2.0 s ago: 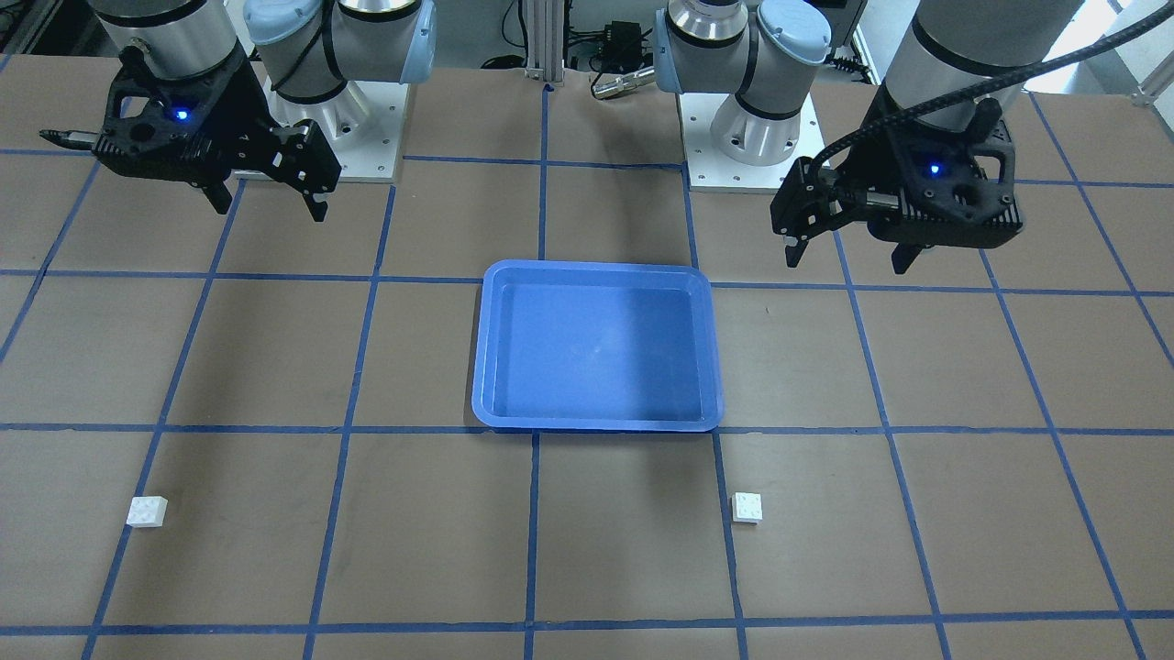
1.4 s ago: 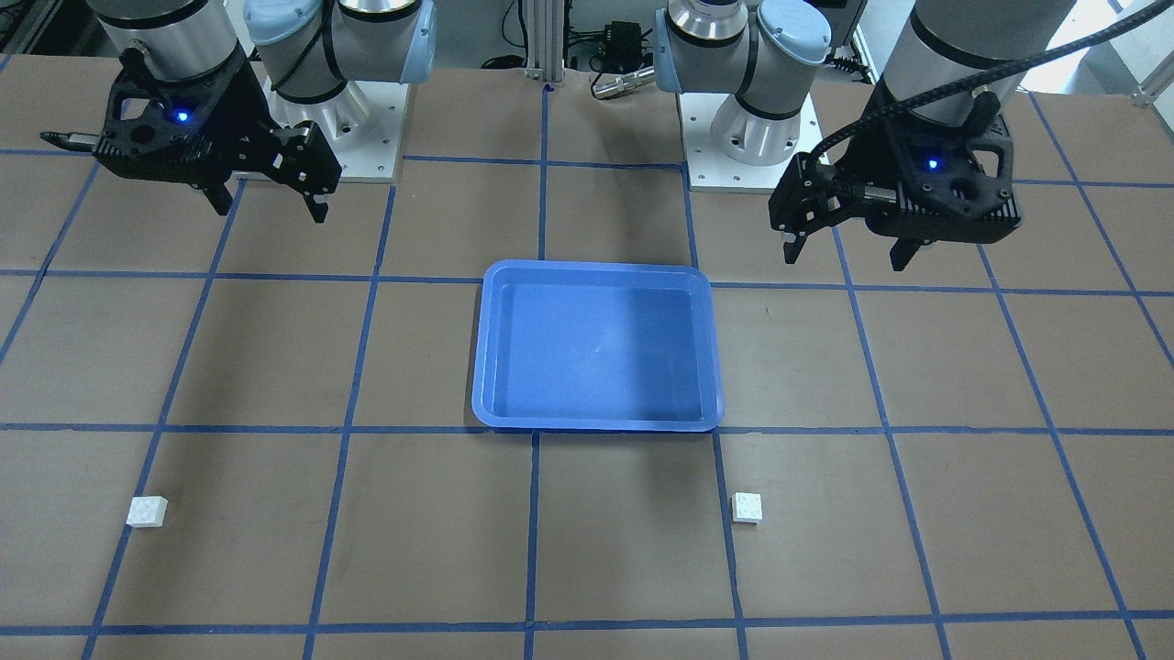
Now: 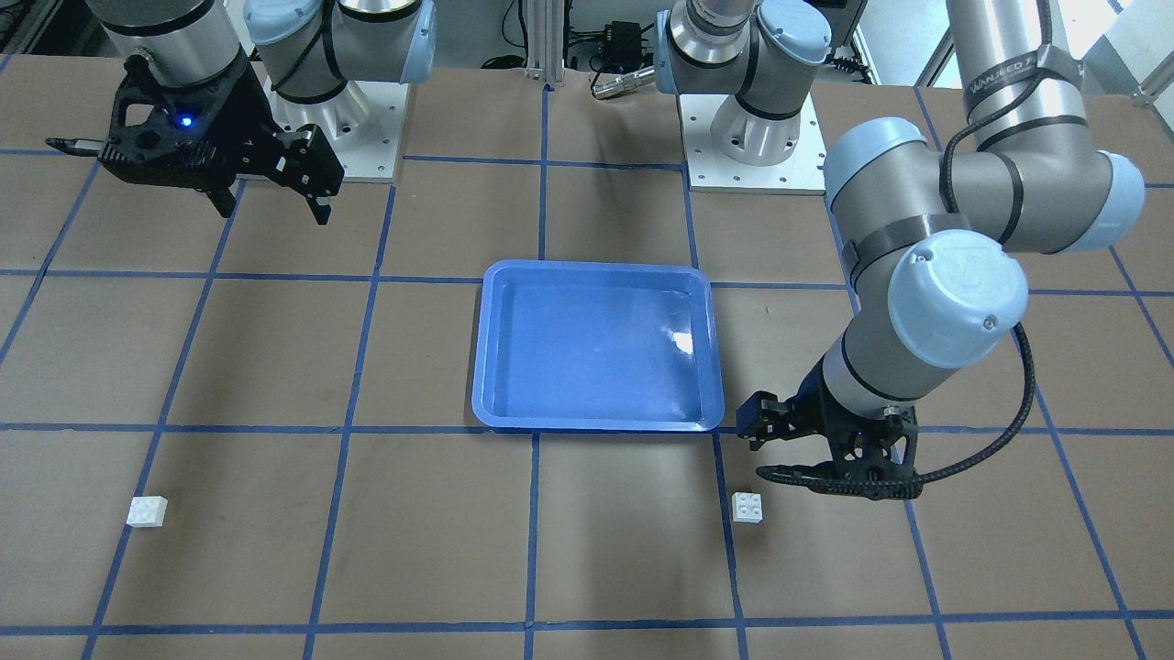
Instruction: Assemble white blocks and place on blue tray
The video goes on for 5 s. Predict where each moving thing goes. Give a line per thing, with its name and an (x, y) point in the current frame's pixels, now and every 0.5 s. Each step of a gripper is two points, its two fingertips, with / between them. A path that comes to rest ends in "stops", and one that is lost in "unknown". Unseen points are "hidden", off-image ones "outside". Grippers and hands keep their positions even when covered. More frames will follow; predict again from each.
robot's left gripper: (838, 444)/(759, 439) (818, 468)/(744, 463) (808, 494)/(737, 488) (799, 495)/(731, 490) (790, 501)/(727, 497) (779, 506)/(735, 503) (774, 510)/(747, 508) (763, 476)/(735, 475) (671, 386)/(645, 385) (637, 349)/(613, 348) (619, 339)/(595, 339)
robot's right gripper: (322, 218)/(235, 212) (312, 227)/(222, 227) (249, 260)/(158, 278) (195, 302)/(107, 337) (147, 356)/(67, 405) (127, 380)/(59, 443) (114, 385)/(59, 454) (104, 406)/(61, 477) (104, 445)/(61, 518) (110, 458)/(72, 531) (126, 457)/(101, 530)

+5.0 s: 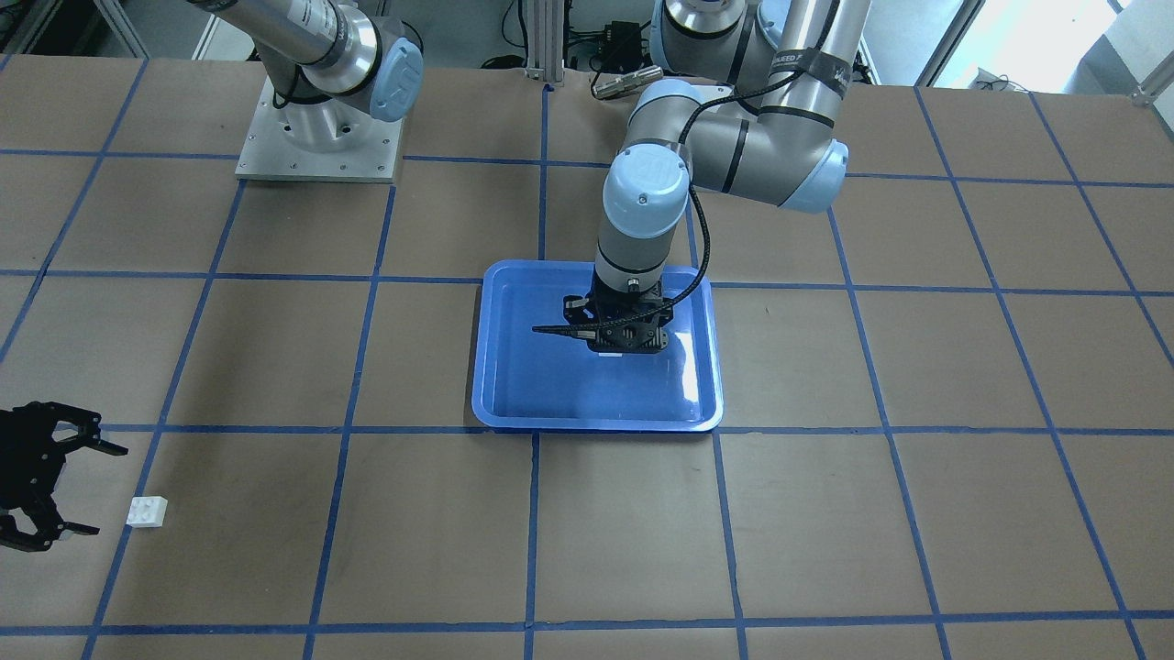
white block: (147, 511) (147, 511) (147, 511) (147, 511) (148, 510) (155, 501) (186, 506) (293, 486) (392, 450) (469, 412) (507, 385)
robot's left gripper: (618, 339)/(595, 338) (616, 337)/(593, 337) (616, 341)/(591, 341) (631, 346)/(578, 346) (682, 360)/(614, 358) (790, 341)/(713, 334) (844, 305)/(760, 296) (842, 293)/(757, 283) stops
robot's right gripper: (127, 458)/(102, 531) (129, 473)/(107, 546) (139, 465)/(120, 537) (144, 467)/(127, 535) (148, 478)/(137, 524) (149, 487)/(143, 515) (174, 491)/(165, 521) (291, 480)/(284, 511) (393, 432)/(389, 461) (467, 401)/(461, 427) (517, 354)/(512, 378)

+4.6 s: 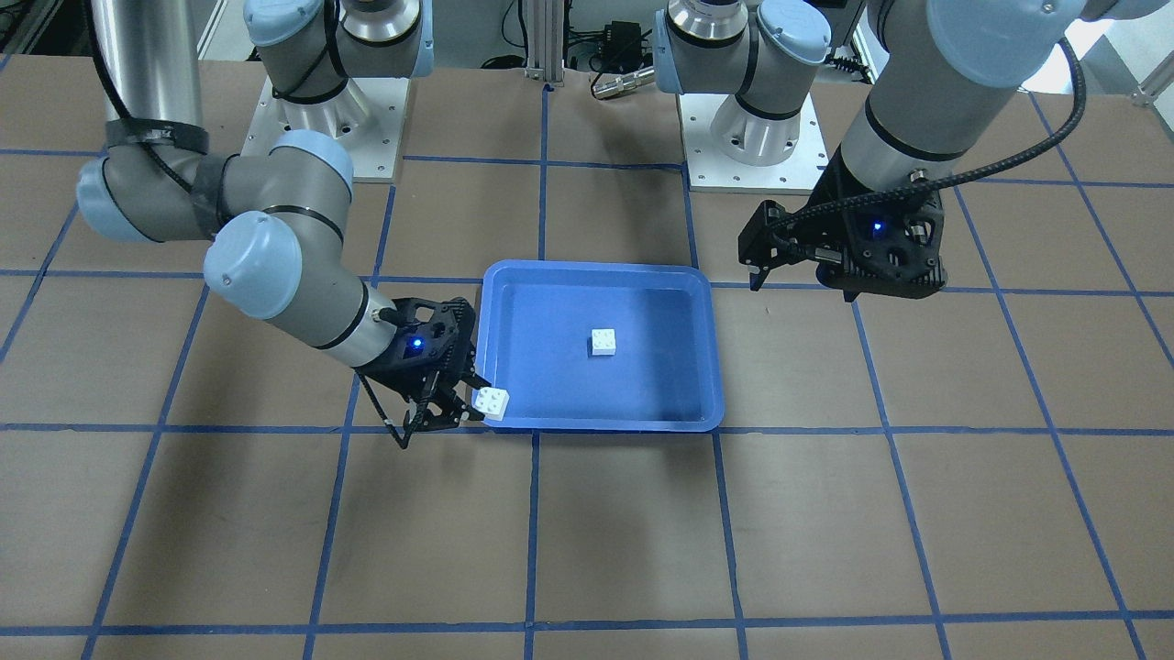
white block: (490, 401) (514, 379) (537, 357) (561, 335) (569, 338) (576, 341) stops
robot's left gripper: (842, 294)/(757, 284) (841, 296)/(757, 287) (839, 300)/(756, 291) (839, 301)/(755, 292) (839, 301)/(755, 292) (838, 301)/(755, 292) (840, 302)/(757, 293) (840, 301)/(757, 293) (838, 301)/(756, 293) (827, 301)/(747, 294) (789, 312)/(715, 304)
robot's right gripper: (485, 387)/(479, 413) (523, 346)/(518, 370) (550, 323)/(547, 345) (555, 325)/(552, 347) (567, 325)/(565, 346) (569, 331)/(567, 353) (570, 332)/(569, 353) (571, 331)/(569, 353) (571, 329)/(569, 354) (570, 324)/(567, 359) (558, 316)/(545, 374)

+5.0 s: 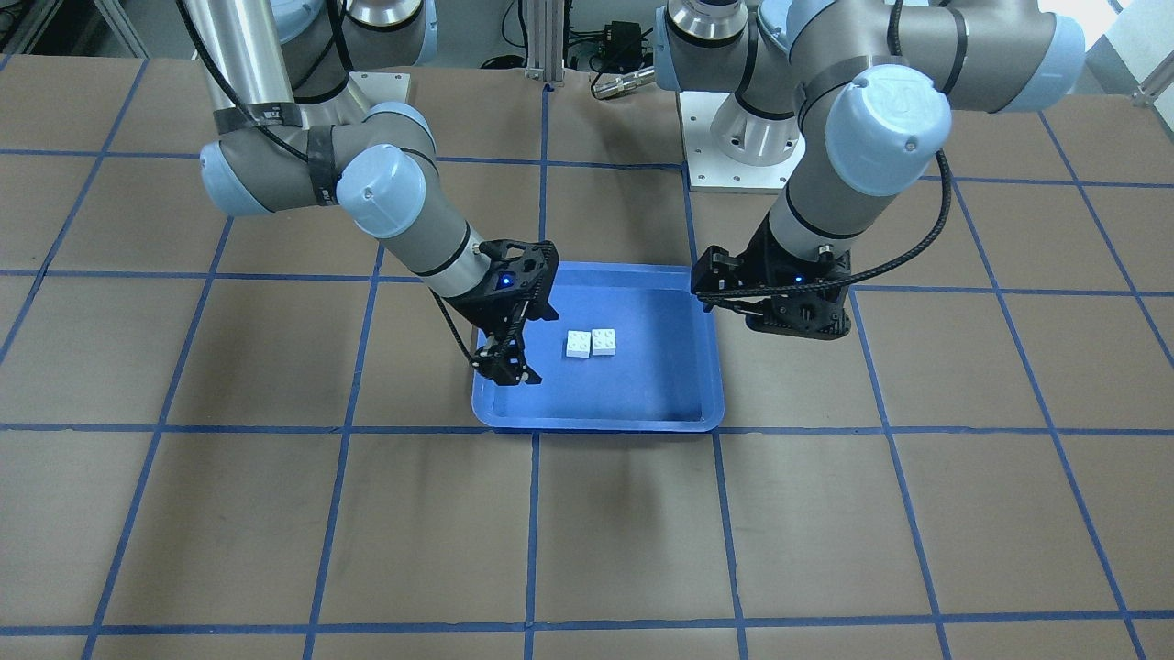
robot's left gripper: (784, 313)/(711, 305) (730, 313)/(663, 308) (702, 322)/(639, 317) (688, 334)/(634, 329) (669, 349)/(643, 347) (642, 344)/(642, 344) (627, 340)/(627, 340) (620, 339)/(620, 339) stops
robot's right gripper: (553, 319)/(537, 377) (489, 348)/(441, 404) (389, 353)/(317, 398) (339, 341)/(258, 379) (328, 315)/(244, 342) (322, 260)/(237, 263) (288, 229)/(199, 222) (290, 219)/(199, 211) (300, 220)/(211, 213) stops

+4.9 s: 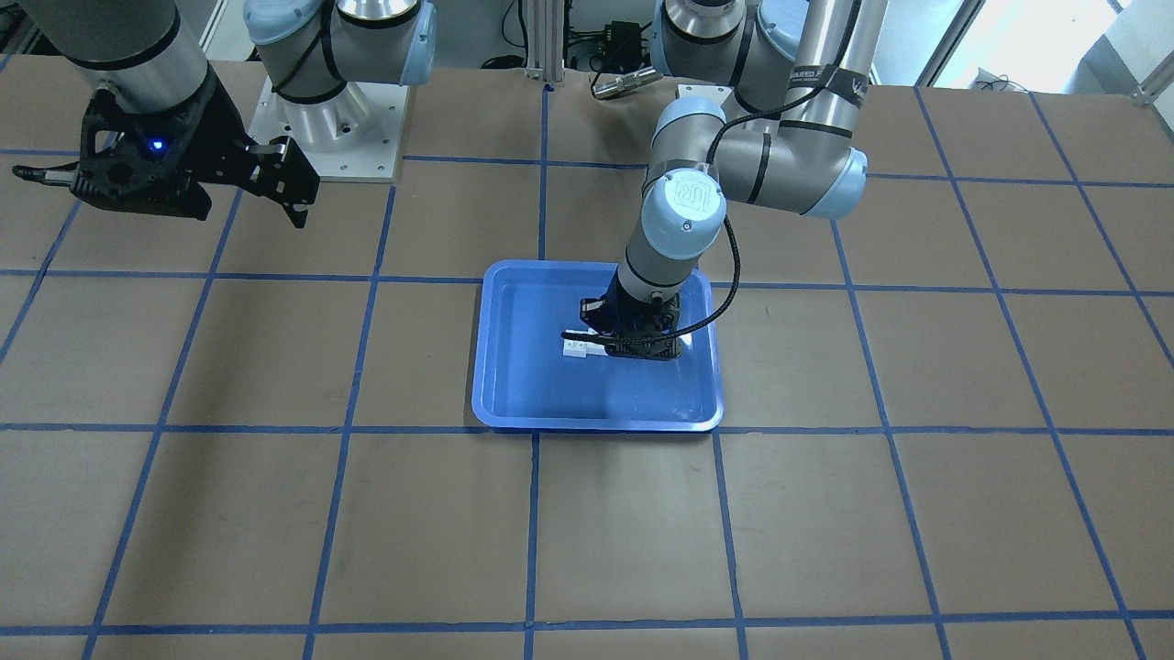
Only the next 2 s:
robot's left gripper: (616, 341)/(616, 341) (646, 355)/(645, 355) (727, 346)/(696, 347) (825, 302)/(743, 303) (864, 244)/(776, 245)

